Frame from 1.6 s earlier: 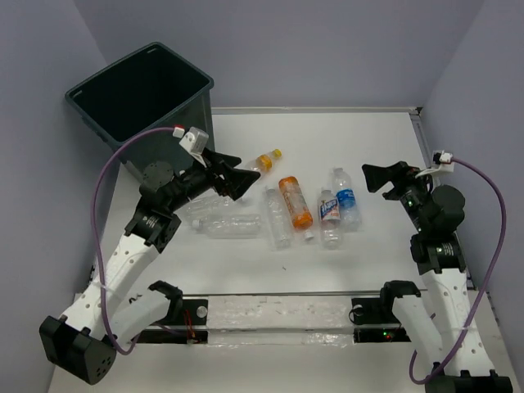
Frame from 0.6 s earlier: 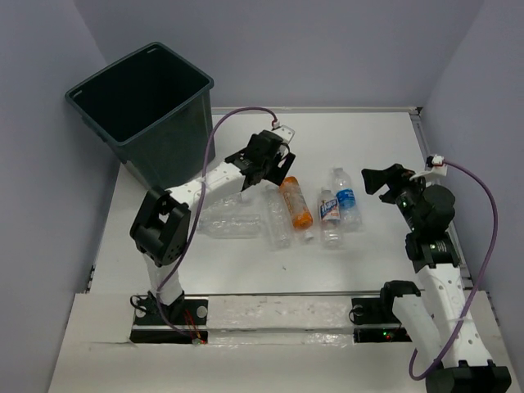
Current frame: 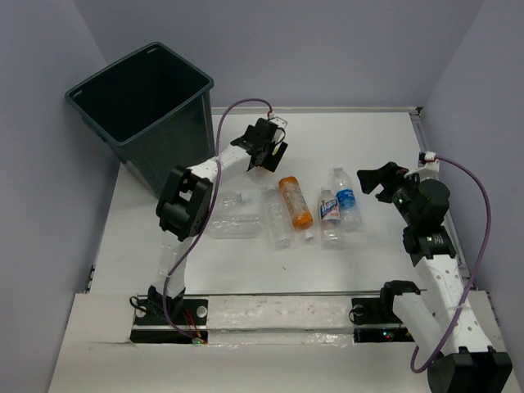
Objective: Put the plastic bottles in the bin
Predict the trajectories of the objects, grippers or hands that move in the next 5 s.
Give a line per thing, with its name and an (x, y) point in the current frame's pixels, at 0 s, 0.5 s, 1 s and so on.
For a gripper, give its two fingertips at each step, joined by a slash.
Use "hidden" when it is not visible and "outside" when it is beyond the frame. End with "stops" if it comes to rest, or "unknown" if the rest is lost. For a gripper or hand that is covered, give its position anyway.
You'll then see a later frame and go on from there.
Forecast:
small bottle with yellow cap: (260, 165) (262, 140) (264, 115) (157, 46) (125, 64) hidden hidden hidden hidden hidden hidden
bottle with blue label: (346, 200) (346, 200) (346, 200) (346, 200) (346, 200) (346, 200) (351, 193) (363, 173) (328, 177) (312, 183) (269, 147)
robot's left gripper: (250, 152)/(271, 164) (255, 156)/(269, 164) (260, 138)/(273, 143) (149, 53)/(170, 48) (114, 98)/(139, 79) (138, 86)/(167, 74) (228, 160)/(250, 160) (272, 184)/(293, 189) (302, 172)/(321, 177) (309, 167)/(324, 169) (269, 133)/(284, 132)
robot's right gripper: (359, 170)/(378, 175) (357, 171)/(376, 176) (354, 173)/(373, 178) (345, 182)/(364, 189) (341, 190)/(360, 195) (338, 194)/(356, 199) (340, 196)/(358, 200) (358, 181)/(371, 184) (323, 186)/(331, 183) (313, 193)/(319, 188) (311, 193)/(323, 184)

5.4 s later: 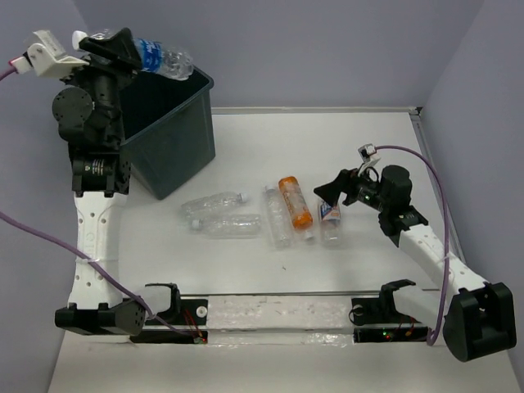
bottle with blue label: (136, 54) (131, 109) hidden hidden hidden hidden hidden hidden hidden hidden hidden
bottle with white, blue and orange label: (330, 218) (330, 218) (330, 218) (334, 210) (332, 194) (327, 189) (327, 186) (268, 142) (126, 45) (135, 96) hidden
robot's left gripper: (107, 44)/(127, 29) (85, 88)/(110, 65) (166, 87)/(198, 76) (253, 173)/(278, 178) (301, 209)/(324, 219) (313, 208)/(335, 216) (317, 204)/(331, 209) (262, 163)/(277, 164) (143, 77)/(162, 69) (123, 104)/(146, 84) (170, 101)/(197, 92)
robot's right gripper: (314, 189)/(330, 183) (324, 190)/(348, 190) (319, 205)/(343, 203) (326, 202)/(342, 201) (328, 185)/(343, 184) (323, 182)/(338, 181) (321, 180)/(339, 177) (321, 182)/(342, 176) (308, 193)/(329, 188) (296, 211)/(316, 206) (294, 217)/(311, 213)

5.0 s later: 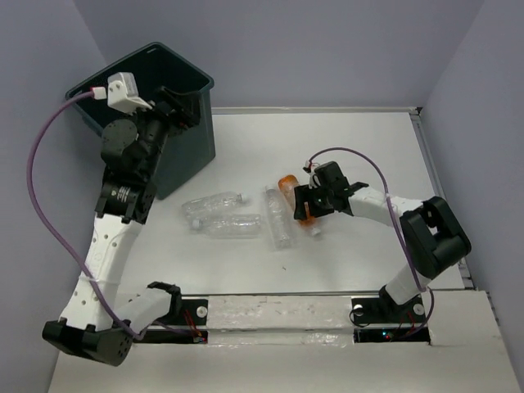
orange bottle: (299, 204) (299, 188) (295, 187) (282, 163) (179, 65) (150, 103) (163, 112) (169, 110) (171, 110) hidden (171, 110)
clear plastic bottle: (278, 217) (278, 217) (278, 217) (278, 217) (278, 217) (277, 218) (279, 213) (282, 200) (282, 191) (232, 131) (142, 72)
robot's left gripper: (170, 101)/(197, 92) (251, 178)/(271, 175) (279, 176)/(297, 172) (272, 149)/(285, 146) (142, 45)/(160, 34) (105, 77)/(133, 56) (202, 117)/(230, 111) (250, 182)/(271, 177) (269, 185)/(286, 180) (237, 129)/(252, 124) (70, 41)/(89, 20)
robot's right gripper: (295, 217)/(311, 213) (296, 202)/(311, 196) (290, 204)/(302, 198) (286, 202)/(303, 192) (284, 209)/(301, 201) (275, 225)/(294, 215) (278, 227)/(290, 221) (281, 212)/(293, 206) (280, 210)/(290, 203) (276, 209)/(292, 196) (275, 214)/(290, 200)

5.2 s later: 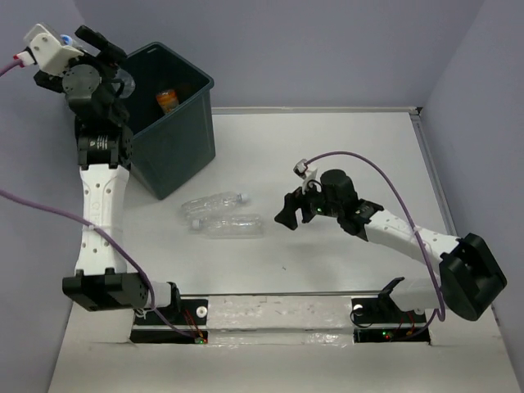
orange bottle: (171, 110) (163, 114) (153, 126) (152, 129) (152, 129) (152, 129) (152, 129) (152, 129) (152, 129) (153, 132) (154, 137)
clear plastic bottle: (102, 68) (133, 110) hidden hidden hidden hidden hidden hidden hidden hidden hidden
clear plastic bottle: (228, 226) (228, 226) (227, 227) (228, 230) (228, 219) (228, 203) (228, 191) (194, 136) (143, 64) hidden hidden
robot's left gripper: (71, 62)/(98, 35) (112, 78)/(139, 57) (172, 154)/(196, 144) (165, 187)/(189, 176) (170, 193)/(193, 180) (194, 191)/(214, 181) (218, 185)/(228, 180) (200, 119)/(212, 111) (86, 58)/(99, 36) (108, 94)/(128, 69) (156, 175)/(178, 161)
robot's right gripper: (274, 218)/(288, 205) (257, 241)/(269, 221) (245, 226)/(255, 202) (241, 243)/(247, 223) (244, 248)/(248, 235) (244, 217)/(252, 203) (238, 220)/(246, 207) (243, 225)/(256, 200) (237, 223)/(251, 200) (224, 211)/(233, 187) (224, 215)/(229, 201)

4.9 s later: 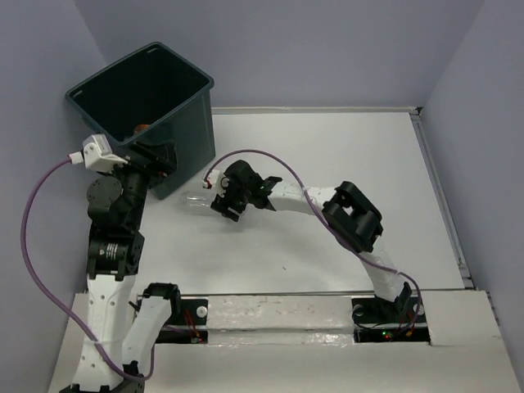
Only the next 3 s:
clear plastic bottle: (213, 204) (216, 196) (222, 191) (216, 153) (163, 89) (148, 87) (176, 109)
robot's left gripper: (151, 155)/(173, 141) (181, 197)/(201, 184) (210, 180)/(220, 172) (205, 146)/(216, 138) (73, 38)/(89, 14) (127, 89)/(153, 68) (170, 147)/(196, 149)
robot's right gripper: (223, 216)/(229, 198) (231, 213)/(238, 198) (233, 214)/(240, 200) (241, 215)/(253, 191) (261, 223)/(275, 198) (264, 218)/(280, 195) (316, 197)/(336, 176)

